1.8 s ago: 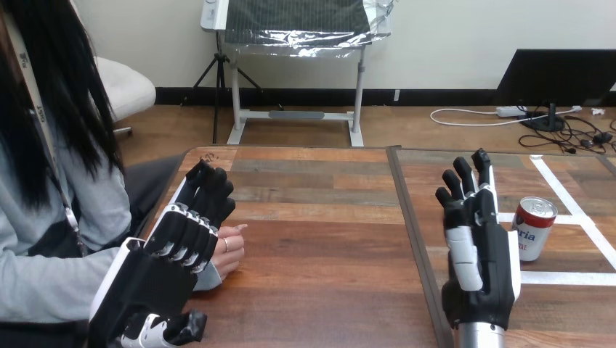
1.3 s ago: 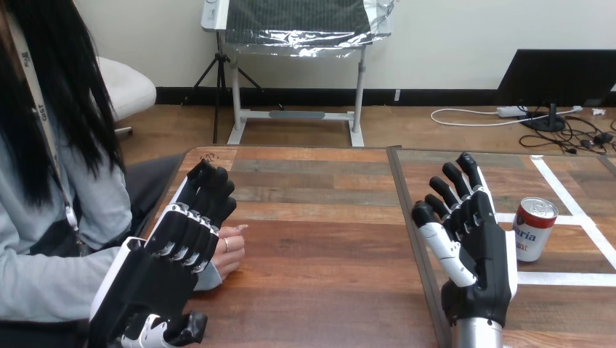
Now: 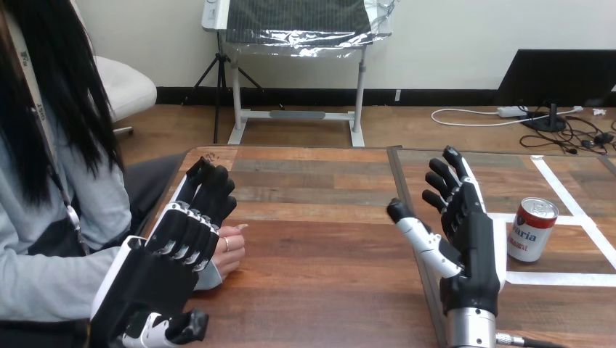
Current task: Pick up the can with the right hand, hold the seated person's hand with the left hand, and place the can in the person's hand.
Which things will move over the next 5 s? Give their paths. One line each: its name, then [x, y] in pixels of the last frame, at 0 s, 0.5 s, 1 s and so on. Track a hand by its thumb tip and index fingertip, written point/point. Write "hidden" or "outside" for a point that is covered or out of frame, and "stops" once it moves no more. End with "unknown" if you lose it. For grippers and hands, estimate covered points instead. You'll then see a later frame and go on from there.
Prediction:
left robot hand: [204, 314]/[203, 159] [215, 304]/[200, 155] [225, 299]/[203, 153] [226, 299]/[204, 153] [227, 300]/[206, 152] [228, 300]/[207, 152] [226, 300]/[206, 152] [223, 300]/[206, 153] [221, 300]/[205, 153] [218, 302]/[205, 153] [215, 304]/[204, 154]
right robot hand: [394, 204]/[449, 149] [386, 206]/[459, 134] [390, 204]/[474, 119] [418, 202]/[515, 116] [447, 201]/[557, 113] [475, 199]/[599, 111] [501, 202]/[605, 128] [527, 206]/[611, 145] [547, 211]/[615, 163] [544, 223]/[615, 185] [540, 234]/[615, 208]

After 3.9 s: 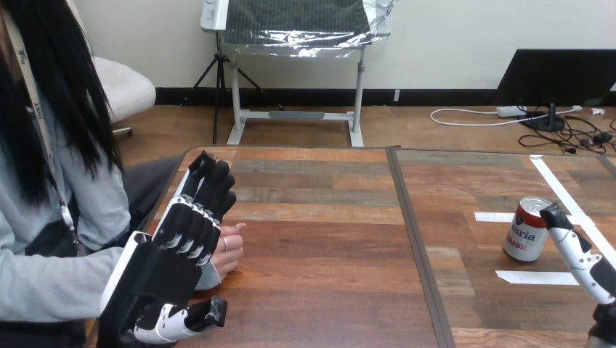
left robot hand: [221, 300]/[205, 153] [219, 302]/[205, 153] [216, 303]/[204, 154] [213, 305]/[204, 154] [211, 308]/[203, 152] [208, 309]/[199, 150] [205, 310]/[196, 149] [203, 310]/[194, 149] [201, 310]/[192, 149] [198, 313]/[189, 152] [194, 316]/[186, 155]
right robot hand: [548, 209]/[615, 159] [544, 220]/[615, 181] [541, 232]/[615, 203] [537, 242]/[615, 224] [535, 244]/[615, 231] [533, 243]/[614, 236] [526, 239]/[608, 236] [518, 230]/[602, 221] [509, 221]/[596, 207] [508, 217]/[593, 204] [508, 213]/[591, 201]

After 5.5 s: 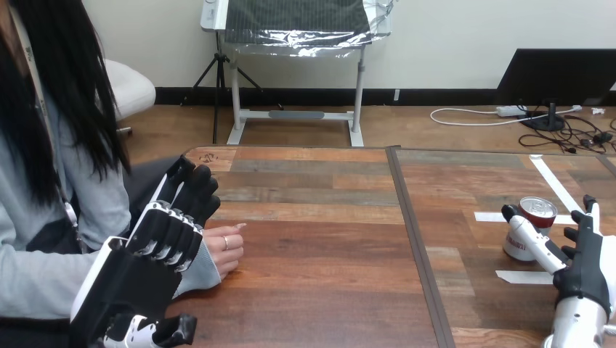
red and white can: [531, 229] [531, 229] [531, 229] [531, 229] [531, 229] [529, 229] [526, 229] [517, 229] [508, 232] [505, 234] [503, 235]
left robot hand: [192, 318]/[184, 157] [190, 322]/[183, 157] [188, 325]/[181, 158] [186, 331]/[179, 160] [183, 336]/[177, 161] [181, 341]/[176, 164] [179, 345]/[175, 167] [177, 347]/[176, 170] stops
right robot hand: [506, 209]/[588, 198] [505, 206]/[581, 196] [505, 207]/[580, 197] [501, 207]/[575, 196] [498, 208]/[571, 195] [494, 211]/[565, 197] [490, 215]/[558, 199] [486, 222]/[549, 202] [481, 234]/[533, 209] [482, 236]/[526, 213] [480, 235]/[525, 214]

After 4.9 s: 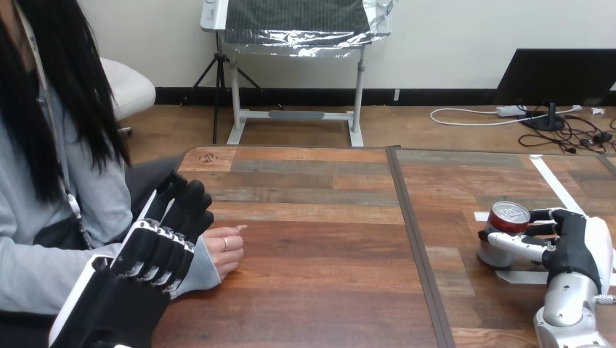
red and white can: [503, 235] [503, 235] [502, 235] [502, 235] [505, 235] [506, 236] [505, 233] [504, 228] [498, 220] [479, 214] [456, 202]
left robot hand: [175, 347]/[174, 172] [174, 347]/[173, 171] [175, 347]/[175, 171] [177, 347]/[177, 172] [178, 347]/[177, 171] [179, 347]/[177, 170] [183, 347]/[179, 170] [189, 347]/[182, 169] [210, 339]/[188, 165] [234, 330]/[197, 159] [246, 318]/[203, 155]
right robot hand: [480, 235]/[526, 214] [479, 235]/[525, 214] [476, 236]/[522, 211] [477, 236]/[522, 211] [480, 234]/[525, 214] [482, 233]/[527, 215] [480, 231]/[526, 211] [479, 227]/[525, 206] [472, 222]/[518, 197] [456, 219]/[499, 188] [433, 210]/[474, 174]

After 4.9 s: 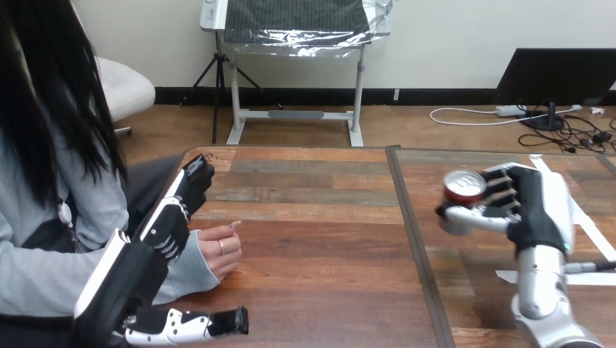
red and white can: [461, 203] [436, 200] [422, 203] [410, 203] [400, 202] [392, 204] [379, 205] [375, 198] [374, 192] stops
left robot hand: [244, 320]/[203, 157] [250, 311]/[204, 150] [244, 294]/[205, 134] [244, 282]/[217, 122] [245, 274]/[235, 123] [241, 276]/[253, 143] [226, 285]/[258, 165] [205, 292]/[246, 186] [187, 305]/[234, 208] [171, 315]/[221, 226] [161, 314]/[212, 229]
right robot hand: [438, 211]/[479, 175] [414, 209]/[452, 172] [400, 212]/[437, 173] [389, 213]/[424, 173] [381, 215]/[414, 173] [372, 216]/[404, 173] [361, 217]/[392, 174] [357, 211]/[388, 167] [355, 205]/[386, 160] [354, 201]/[385, 156] [356, 206]/[386, 160]
person's hand: [240, 223]/[237, 236] [241, 226]/[238, 237] [242, 229]/[238, 241] [253, 239]/[246, 249] [265, 250]/[256, 256] [269, 254]/[257, 261] [269, 254]/[257, 261] [268, 253]/[257, 261] [268, 254]/[258, 261] [269, 256]/[258, 262] [269, 261]/[259, 267]

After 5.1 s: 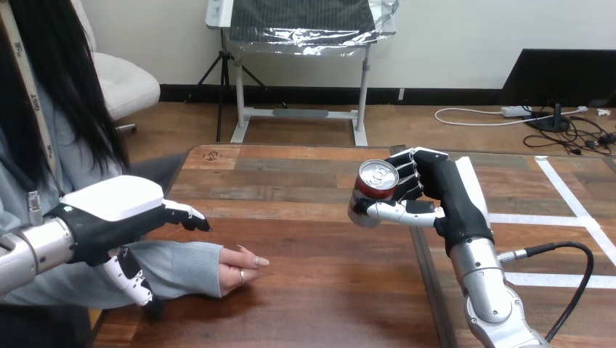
left robot hand: [159, 314]/[210, 230] [154, 311]/[202, 234] [152, 315]/[195, 240] [151, 317]/[192, 242] [152, 315]/[189, 242] [158, 313]/[191, 240] [167, 310]/[191, 240] [175, 307]/[191, 240] [178, 305]/[191, 238] [182, 304]/[195, 237] [185, 302]/[196, 237]
person's hand: [269, 262]/[259, 268] [269, 263]/[259, 269] [271, 263]/[261, 269] [272, 262]/[263, 269] [272, 261]/[263, 269] [272, 260]/[263, 267] [274, 258]/[264, 265] [276, 257]/[266, 264] stops

